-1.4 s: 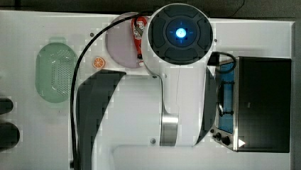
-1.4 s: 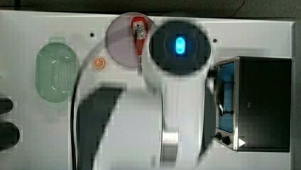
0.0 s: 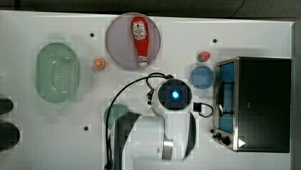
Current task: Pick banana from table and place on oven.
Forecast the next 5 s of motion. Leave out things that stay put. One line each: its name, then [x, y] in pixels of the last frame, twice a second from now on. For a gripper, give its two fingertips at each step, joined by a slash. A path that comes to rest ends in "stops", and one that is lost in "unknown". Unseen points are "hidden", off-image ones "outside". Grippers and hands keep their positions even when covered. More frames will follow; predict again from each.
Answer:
peeled yellow toy banana: [156, 101] [156, 101] [156, 101] hidden hidden [175, 92] [203, 93] [243, 97] [278, 93] hidden [255, 90]
gripper: [172, 119]/[157, 101] [172, 107]/[158, 91] [168, 103]/[156, 89] [160, 104]/[154, 97] [161, 104]/[156, 99] [168, 92]/[161, 83] [202, 107]/[195, 96] [245, 115]/[239, 105] [283, 107]/[276, 99] [270, 105]/[257, 94] [279, 112]/[259, 94]

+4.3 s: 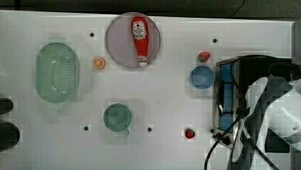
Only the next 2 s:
gripper: [270, 105]/[262, 97] [277, 110]/[259, 94] [289, 116]/[265, 98] [265, 126]/[234, 103] [166, 125]/[140, 103]

